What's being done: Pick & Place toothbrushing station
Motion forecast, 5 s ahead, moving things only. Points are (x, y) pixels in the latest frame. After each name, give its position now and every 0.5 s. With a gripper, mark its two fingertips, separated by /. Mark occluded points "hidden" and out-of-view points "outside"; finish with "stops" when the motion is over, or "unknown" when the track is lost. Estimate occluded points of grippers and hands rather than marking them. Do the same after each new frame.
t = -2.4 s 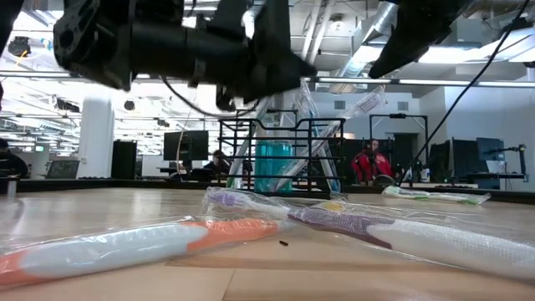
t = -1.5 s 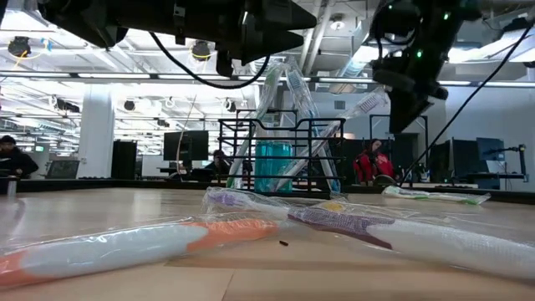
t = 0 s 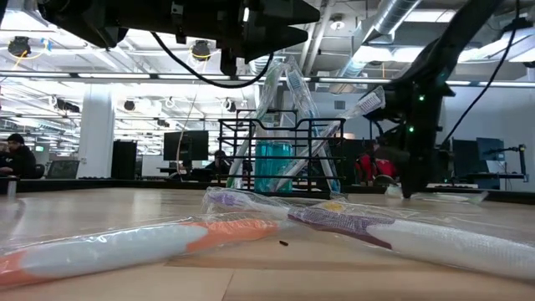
wrapped green toothbrush: (436, 196) (420, 181) (404, 166) (386, 146) (362, 104) (342, 49) (346, 17) (337, 4) (327, 3) (313, 4) (288, 9)
robot's left gripper: (308, 33)/(318, 15) (308, 33)/(318, 15) (308, 33)/(318, 15) (308, 34)/(318, 16) (307, 34)/(318, 16) (305, 34)/(316, 16) (302, 1)/outside outside outside outside outside
robot's right gripper: (404, 197)/(412, 197) (396, 197)/(398, 197) (379, 181)/(379, 181) (357, 129)/(357, 129) (338, 80)/(338, 80) (328, 33)/(328, 33) outside outside outside outside outside

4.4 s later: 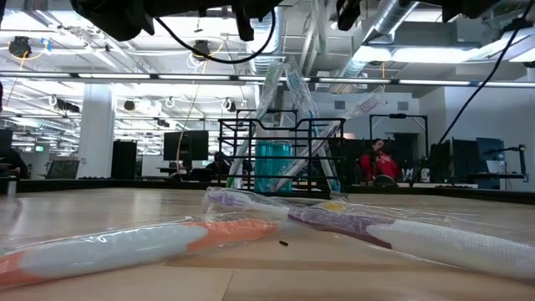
wrapped green toothbrush: (318, 2) (293, 8) (268, 13) (242, 18) (240, 42) (237, 66) (237, 87) (238, 107) (239, 120) (238, 121) (234, 122)
robot's left gripper: outside outside outside outside (233, 19)/(233, 19) (235, 36)/(235, 36) (244, 68)/(244, 68) (245, 86)/(245, 86) (243, 94)/(245, 90) (242, 90)/(244, 86) (212, 72)/(213, 67)

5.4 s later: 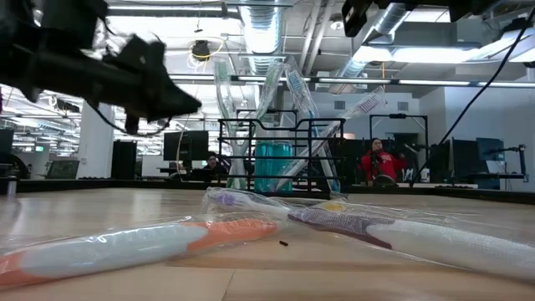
wrapped blue toothbrush: hidden hidden hidden hidden hidden hidden hidden hidden (234, 156) (241, 129) (244, 98)
robot's left gripper: (198, 111)/(201, 107) (208, 148)/(211, 144) (212, 158)/(217, 153) (218, 183)/(229, 174) (229, 186)/(241, 176) (230, 193)/(241, 184) (240, 184)/(240, 183) (241, 179)/(241, 179) (246, 134)/(246, 134) (250, 93)/(250, 93) (249, 54)/(249, 54)
robot's right gripper: outside outside outside outside outside outside outside outside (317, 2)/(317, 2) stops

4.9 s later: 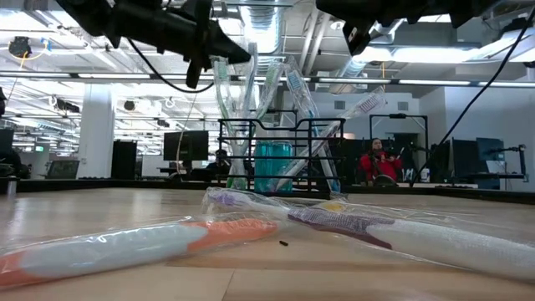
wrapped blue toothbrush: (244, 100) (246, 87) (248, 74) (250, 78) (247, 94) (240, 113) (238, 118) (235, 123) (236, 126) stops
robot's left gripper: (250, 59)/(250, 59) (250, 47)/(250, 47) (252, 36)/(252, 36) (253, 41)/(253, 41) (250, 57)/(250, 57) (242, 69)/(242, 69) (243, 65)/(243, 65) (232, 86)/(232, 86) (230, 89)/(230, 89) (229, 98)/(229, 98) (235, 98)/(235, 98)
robot's right gripper: (317, 3)/(317, 3) (317, 4)/(317, 4) (317, 4)/(317, 4) (318, 7)/(318, 7) (318, 6)/(318, 6) (319, 7)/(319, 7) (319, 7)/(319, 7) (319, 8)/(319, 8) (317, 13)/(317, 13) (310, 59)/(310, 59) (302, 117)/(302, 118)

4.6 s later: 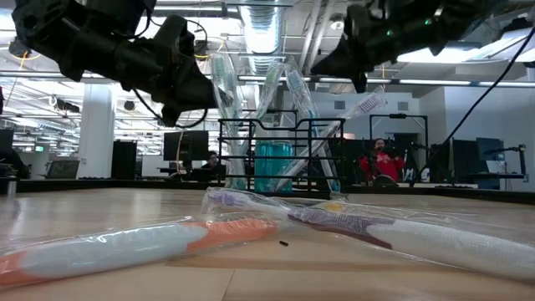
wrapped orange toothbrush: hidden hidden hidden hidden hidden hidden hidden (292, 163) (286, 138) (275, 95) (263, 44)
robot's left gripper: (232, 103)/(232, 103) (234, 99)/(235, 98) (232, 105)/(234, 99) (227, 112)/(229, 106) (226, 110)/(227, 103) (226, 109)/(227, 103) (226, 109)/(227, 103) (226, 109)/(227, 103) (229, 103)/(230, 97) (226, 70)/(228, 63) (221, 54)/(223, 47)
robot's right gripper: (310, 70)/(310, 70) (298, 126)/(299, 128) (291, 153)/(298, 159) (287, 166)/(293, 172) (299, 176)/(305, 181) (307, 192)/(313, 195) (315, 198)/(316, 198) (317, 178)/(317, 178) (308, 139)/(308, 139) (299, 103)/(299, 103) (286, 56)/(286, 56)

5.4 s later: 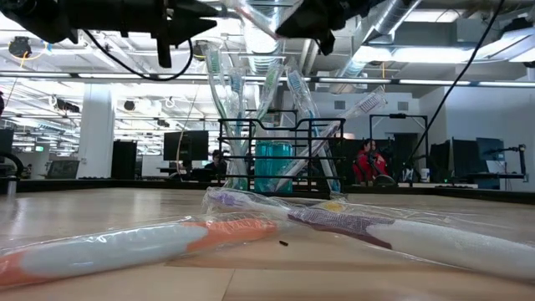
wrapped orange toothbrush: (250, 15) (247, 2) (247, 1) (247, 1) (248, 1) (249, 4) (249, 7) (247, 6) (232, 9) (225, 27) (218, 53)
robot's left gripper: (217, 22)/(218, 14) (217, 3)/outside outside outside outside outside outside outside outside (221, 1)/(221, 0) (220, 22)/(220, 20)
robot's right gripper: (276, 34)/(276, 34) (268, 14)/(268, 14) (265, 11)/(265, 11) (265, 10)/(265, 10) (267, 12)/(267, 12) (269, 16)/(269, 16) (277, 33)/(277, 33) (285, 41)/(285, 41) (297, 52)/(296, 58) (309, 2)/(306, 11) outside/(309, 5)

